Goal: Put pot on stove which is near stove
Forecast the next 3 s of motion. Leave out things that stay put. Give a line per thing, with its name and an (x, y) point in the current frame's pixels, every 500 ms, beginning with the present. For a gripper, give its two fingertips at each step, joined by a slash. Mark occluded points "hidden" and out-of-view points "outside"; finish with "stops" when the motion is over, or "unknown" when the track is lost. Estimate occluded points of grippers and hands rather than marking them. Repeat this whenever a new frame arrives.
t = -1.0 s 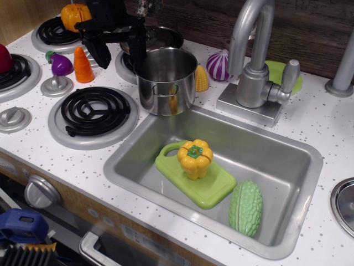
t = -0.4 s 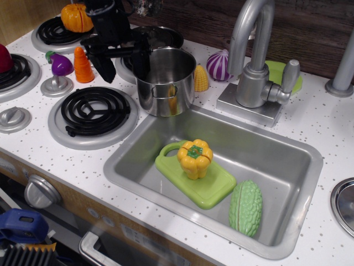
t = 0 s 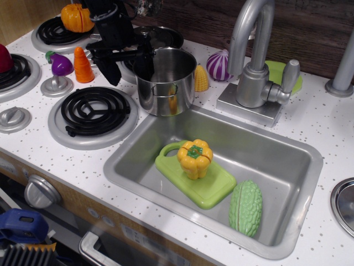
stainless steel pot: (165, 81) (158, 79) (160, 80) (136, 62) (113, 65) (105, 75) (96, 84)
black robot gripper: (115, 85)/(148, 81) (121, 89)/(138, 85) (131, 90)/(139, 87) (102, 70)/(112, 66) (79, 72)/(88, 69) (70, 81)/(79, 79) (60, 91)/(70, 89)

